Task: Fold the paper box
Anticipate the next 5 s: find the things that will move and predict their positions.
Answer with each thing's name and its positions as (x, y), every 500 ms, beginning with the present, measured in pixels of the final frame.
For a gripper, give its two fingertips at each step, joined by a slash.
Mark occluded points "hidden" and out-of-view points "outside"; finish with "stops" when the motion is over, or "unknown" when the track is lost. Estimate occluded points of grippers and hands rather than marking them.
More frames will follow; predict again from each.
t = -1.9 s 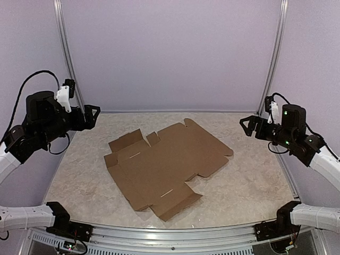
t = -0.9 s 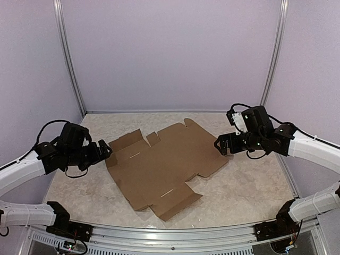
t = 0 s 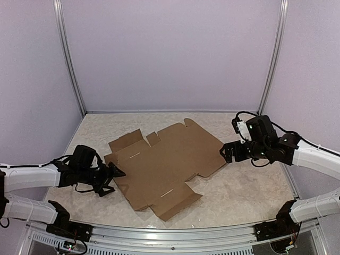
brown cardboard box: (164, 165) (164, 165) (165, 165) (169, 161) (173, 153) (169, 146) (165, 146) (167, 171) (167, 196) stops
robot's left gripper: (114, 189)/(124, 174) (121, 190)/(128, 177) (126, 189)/(128, 184) (129, 177)/(129, 177) (125, 153)/(125, 153) (120, 132)/(120, 132) (134, 114)/(135, 115) (164, 123)/(164, 123) (180, 141)/(179, 145) (176, 131)/(179, 144) (145, 109)/(156, 116)
robot's right gripper: (220, 152)/(240, 147) (221, 153)/(241, 148) (221, 153)/(241, 148) (220, 148)/(239, 144) (213, 137)/(231, 129) (206, 126)/(222, 111) (218, 131)/(235, 117) (230, 140)/(248, 126) (226, 149)/(243, 134) (218, 152)/(234, 137) (202, 143)/(216, 131)

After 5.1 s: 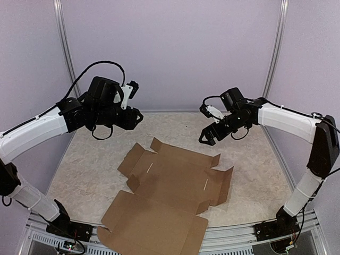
brown cardboard box: (167, 198) (167, 198) (167, 199) (165, 199) (164, 200) (161, 198) (159, 198) stops
robot's left gripper: (132, 114)/(143, 119) (117, 139)/(127, 140) (114, 148)/(123, 149) (115, 149)/(124, 149) (115, 149)/(124, 150) (113, 147)/(122, 147) (115, 138)/(124, 138) (126, 144)/(136, 144) (137, 138)/(147, 140) (142, 140)/(149, 142) (148, 144)/(148, 144)
robot's right gripper: (200, 141)/(214, 132) (197, 144)/(206, 141) (196, 153)/(203, 150) (196, 157)/(201, 155) (197, 157)/(198, 157) (193, 154)/(193, 154) (191, 151)/(191, 151) (192, 154)/(192, 153) stops

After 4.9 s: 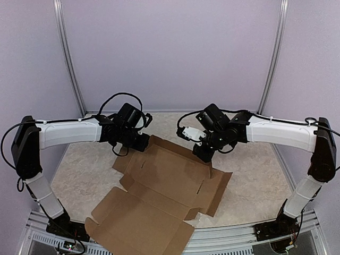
brown cardboard box: (158, 197) (158, 195) (159, 192) (159, 192) (165, 189) (170, 188) (174, 185) (175, 185) (175, 185) (177, 185) (178, 188)
robot's left gripper: (146, 144)/(147, 144) (148, 143)/(148, 143) (148, 140)/(148, 140) (147, 140)/(147, 140) (141, 135)/(148, 138) (122, 132)/(133, 134) (112, 135)/(121, 134) (109, 134)/(115, 132) (120, 142)/(124, 141) (129, 148)/(133, 147) (132, 152)/(136, 152)
robot's right gripper: (194, 153)/(194, 153) (192, 154)/(195, 149) (192, 149)/(195, 144) (193, 150)/(194, 149) (197, 145)/(197, 145) (197, 143)/(197, 143) (197, 135)/(197, 135) (197, 138)/(197, 138) (197, 136)/(197, 136) (197, 139)/(197, 139) (193, 148)/(193, 148)

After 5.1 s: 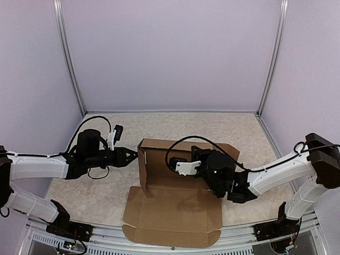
robot's left gripper: (133, 154)/(138, 154) (131, 160)/(137, 161) (133, 165)/(140, 166) (135, 162)/(144, 165) (136, 157)/(148, 161) (140, 153)/(150, 156) (144, 152)/(145, 152) (154, 145)/(154, 146) (163, 142)/(163, 143) (174, 144)/(174, 145) (177, 146)/(178, 147)
robot's right gripper: (193, 148)/(193, 148) (193, 148)/(193, 148) (193, 150)/(193, 150) (193, 151)/(193, 150) (191, 150)/(191, 150) (191, 151)/(191, 151) (189, 150)/(189, 149) (176, 162)/(188, 138) (183, 135)/(200, 115) (185, 123)/(191, 119) (182, 122)/(182, 121)

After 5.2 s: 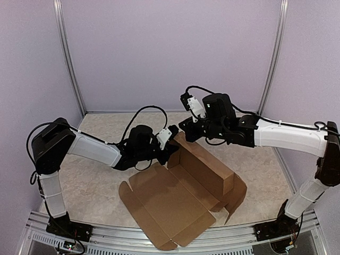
brown cardboard box: (184, 190) (184, 190) (183, 190) (183, 190) (183, 189) (183, 189) (183, 188) (182, 181) (179, 171) (173, 170) (167, 174)
robot's left gripper: (177, 147)/(178, 148) (177, 147)/(178, 149) (174, 149)/(176, 152) (173, 151)/(175, 152) (174, 150)/(175, 151) (172, 148)/(175, 151) (174, 150)/(174, 150) (169, 147)/(169, 147) (158, 141)/(158, 141) (145, 142)/(145, 142) (138, 146)/(138, 146)
robot's right gripper: (180, 125)/(180, 125) (178, 134)/(178, 134) (174, 136)/(175, 136) (174, 136)/(174, 136) (174, 136)/(174, 136) (174, 136)/(174, 136) (174, 136)/(174, 136) (176, 137)/(183, 135) (200, 131)/(215, 125) (219, 133)/(237, 126) (226, 147)/(242, 142)

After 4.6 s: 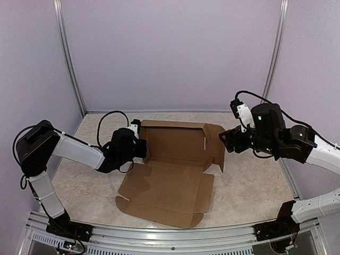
brown cardboard box: (173, 170) (167, 174) (168, 174) (166, 175) stops
robot's left gripper: (145, 142)/(145, 142) (137, 146)/(137, 146) (137, 147)/(137, 147) (136, 148)/(137, 148) (136, 148)/(136, 148) (136, 148)/(137, 148) stops
robot's right gripper: (220, 135)/(237, 129) (226, 147)/(242, 142) (222, 143)/(232, 142) (214, 146)/(220, 146) (208, 151)/(213, 150) (198, 156)/(203, 154) (198, 156)/(203, 153) (212, 147)/(220, 142) (220, 148)/(229, 143) (210, 155)/(217, 151) (199, 154)/(205, 150)

